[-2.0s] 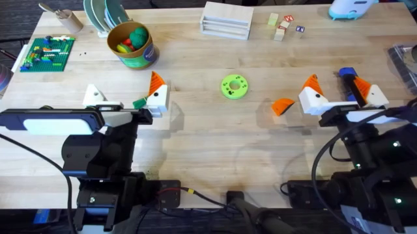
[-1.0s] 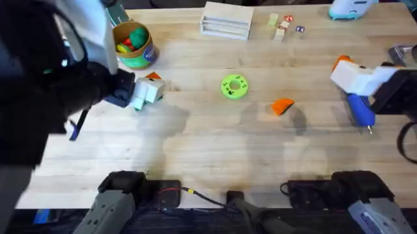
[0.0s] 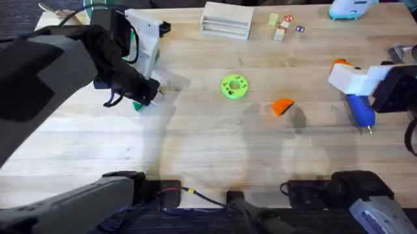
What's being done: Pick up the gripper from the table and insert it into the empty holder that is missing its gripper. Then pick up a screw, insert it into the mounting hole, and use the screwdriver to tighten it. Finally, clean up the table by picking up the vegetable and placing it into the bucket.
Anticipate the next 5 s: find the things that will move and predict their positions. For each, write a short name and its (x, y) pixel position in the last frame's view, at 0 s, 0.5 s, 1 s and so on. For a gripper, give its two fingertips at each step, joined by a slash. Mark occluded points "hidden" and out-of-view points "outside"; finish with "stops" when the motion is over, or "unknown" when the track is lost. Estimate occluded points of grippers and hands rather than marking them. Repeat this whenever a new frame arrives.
left gripper: (109, 89)/(157, 91) (108, 74)/(165, 86) (106, 59)/(173, 81) (104, 44)/(180, 77) (97, 22)/(186, 67) (106, 24)/(194, 62) (129, 62)/(197, 79) (132, 78)/(192, 89) (131, 78)/(190, 88) (140, 79)/(197, 94) (151, 82)/(205, 104)
right gripper: (336, 60)/(381, 64) (336, 60)/(381, 64) (336, 60)/(381, 64) (336, 60)/(381, 64) (336, 60)/(381, 64) (336, 60)/(381, 64) (336, 60)/(381, 64) (336, 60)/(381, 64) (336, 60)/(381, 64) (336, 60)/(381, 64) (326, 69)/(363, 74)

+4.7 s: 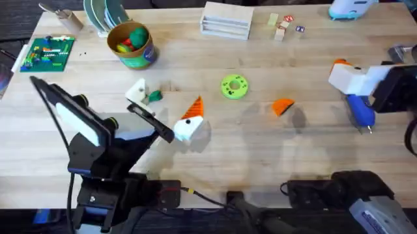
orange gripper fingertip: (282, 107) (282, 107) (282, 107) (282, 107) (282, 106) (281, 106) (265, 84) (219, 85) (192, 99) (180, 101) (173, 101)
left gripper: (143, 79)/(200, 96) (156, 84)/(208, 109) (169, 89)/(216, 123) (179, 93)/(222, 135) (179, 93)/(222, 135) (179, 93)/(222, 135) (179, 93)/(222, 135) (179, 93)/(222, 135) (176, 91)/(220, 131) (171, 89)/(217, 124) (169, 88)/(216, 122)
right gripper: (336, 60)/(381, 64) (319, 76)/(351, 80) (301, 91)/(321, 97) (286, 104)/(296, 110) (282, 105)/(290, 110) (278, 106)/(283, 110) (262, 84)/(267, 90) (218, 83)/(223, 91) (192, 96)/(197, 105) (180, 97)/(185, 107) (169, 97)/(175, 107)

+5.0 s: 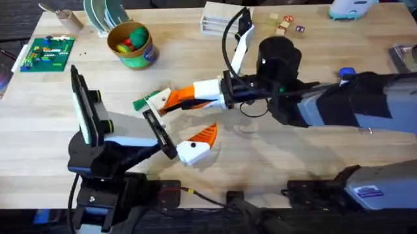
orange gripper fingertip: (173, 101) (170, 100) (167, 98) (166, 97) (167, 98) (173, 101) (182, 103) stops
left gripper: (169, 88)/(216, 122) (166, 87)/(214, 118) (162, 86)/(212, 114) (160, 85)/(211, 112) (162, 86)/(213, 115) (176, 91)/(217, 122) (197, 98)/(220, 130) (201, 99)/(221, 132) stops
right gripper: (169, 97)/(175, 107) (166, 94)/(172, 104) (162, 91)/(168, 101) (161, 90)/(166, 100) (162, 90)/(168, 101) (169, 79)/(176, 93) (179, 61)/(187, 78) (206, 42)/(216, 56) (220, 63)/(233, 69) (220, 99)/(231, 97) (222, 102)/(233, 94)

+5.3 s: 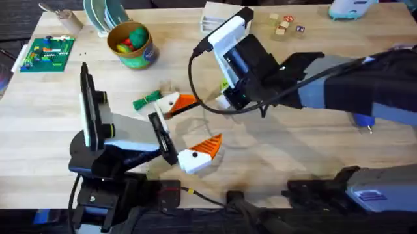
lime green screw holder ring: (233, 86) (232, 86) (231, 86) (230, 86) hidden hidden hidden hidden (237, 74) (238, 86) (240, 86)
right gripper: (223, 100)/(233, 93) (224, 99)/(232, 92) (224, 97)/(230, 92) (223, 97)/(229, 91) (222, 97)/(229, 91) (223, 95)/(228, 91) (224, 88)/(227, 84) (225, 73)/(229, 70) (228, 77)/(231, 74) (230, 90)/(233, 86) (233, 89)/(236, 86)

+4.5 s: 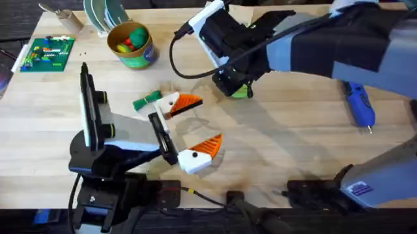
right gripper: (230, 90)/(233, 86) (233, 89)/(236, 86) (235, 88)/(238, 85) (214, 89)/(218, 86) (193, 91)/(197, 88) (172, 92)/(176, 89) (170, 98)/(174, 95) (169, 104)/(173, 100) stops

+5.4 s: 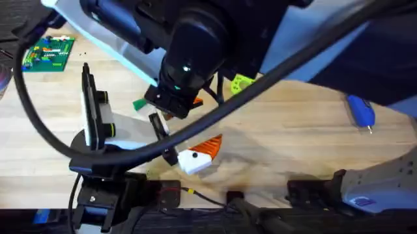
orange gripper fingertip: (184, 105) (184, 105) (184, 105) (184, 105) (186, 107) (192, 117) (194, 120) stops
small black screw: hidden hidden hidden hidden (172, 106) (177, 116) (179, 120) stops
left gripper: (203, 101)/(222, 134) (203, 101)/(222, 134) (203, 101)/(222, 134) (203, 101)/(222, 134) (204, 104)/(220, 131) (209, 113)/(214, 120) (211, 115)/(212, 117) stops
right gripper: (169, 105)/(174, 102) (166, 107)/(176, 100) (162, 109)/(178, 98) (183, 69)/(208, 56) (206, 29)/(237, 14) outside (363, 38)/(402, 55) (357, 59)/(399, 64) (332, 83)/(370, 80) (329, 87)/(364, 84) (330, 86)/(361, 84)

